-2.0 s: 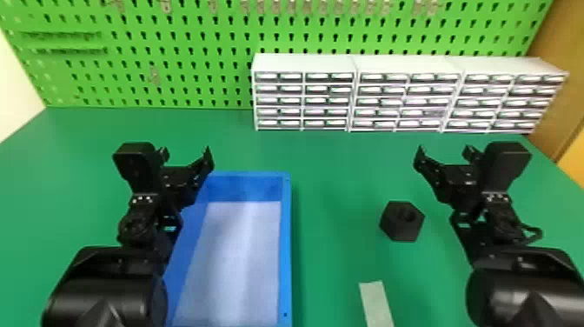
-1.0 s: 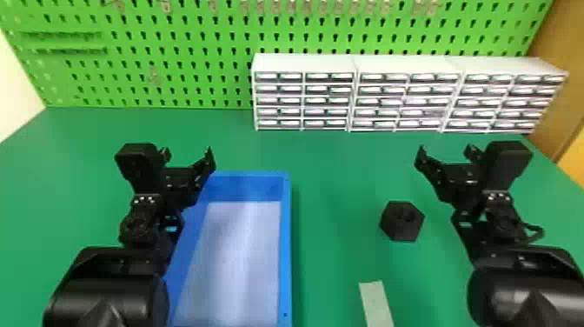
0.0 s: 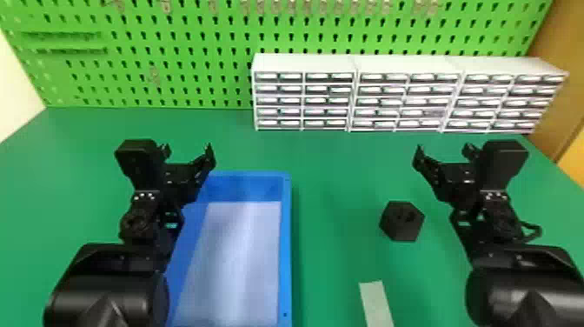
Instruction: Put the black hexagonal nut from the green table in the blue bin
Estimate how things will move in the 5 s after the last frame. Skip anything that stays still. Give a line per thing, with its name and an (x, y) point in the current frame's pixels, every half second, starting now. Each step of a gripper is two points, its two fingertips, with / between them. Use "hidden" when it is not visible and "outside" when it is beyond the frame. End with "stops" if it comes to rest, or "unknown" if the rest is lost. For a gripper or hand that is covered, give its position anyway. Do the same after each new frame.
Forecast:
black hexagonal nut: (401, 221) (401, 221) (401, 221) (401, 221) (401, 221) (401, 221) (401, 221) (401, 222) (403, 220) (402, 207) (392, 178)
robot's right gripper: (420, 145)/(463, 144) (414, 152)/(454, 150) (413, 156)/(451, 149) (405, 182)/(438, 171) (400, 201)/(430, 188) (399, 211)/(427, 198) (399, 212)/(426, 199) (401, 216)/(423, 207) (407, 216)/(414, 213) (408, 209)/(414, 207) (403, 168)/(409, 165)

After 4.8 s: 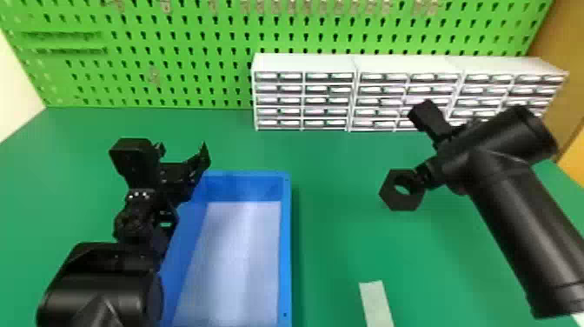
black hexagonal nut: (402, 189) (376, 161) (346, 147) (311, 154) (276, 162) (247, 174) (233, 202) (233, 212) (231, 197) (233, 201) (240, 201)
robot's right gripper: (407, 184)/(413, 181) (388, 151)/(394, 146) (347, 138)/(352, 133) (309, 141)/(313, 135) (273, 152)/(277, 145) (249, 165)/(252, 158) (234, 192)/(237, 185) (233, 202)/(236, 194) (232, 210)/(240, 191) (232, 214)/(245, 183) (233, 212)/(246, 181)

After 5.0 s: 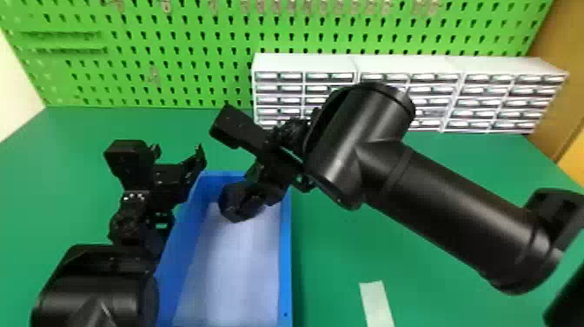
robot's right gripper: (233, 212)/(246, 181) (243, 181)/(262, 155) (283, 143)/(305, 125) (320, 124)/(344, 109) (355, 116)/(381, 106) (376, 119)/(405, 113) (392, 128)/(424, 125) (395, 139)/(427, 136) (395, 144)/(429, 143) (399, 151)/(433, 150) (400, 150)/(434, 148)

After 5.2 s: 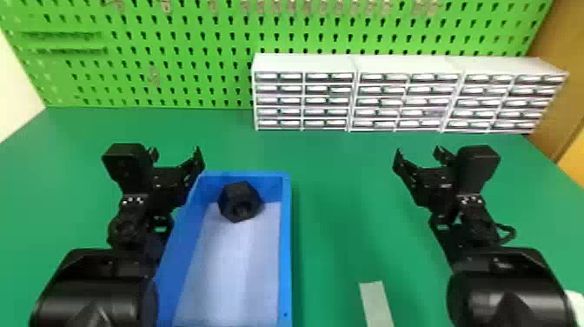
robot's left gripper: (156, 148)/(196, 147) (156, 149)/(196, 148) (158, 149)/(197, 148) (159, 148)/(199, 147) (158, 147)/(198, 147) (160, 147)/(199, 147) (165, 147)/(204, 147) (167, 147)/(206, 147) (169, 149)/(207, 149) (165, 150)/(203, 149) (164, 149)/(203, 149)

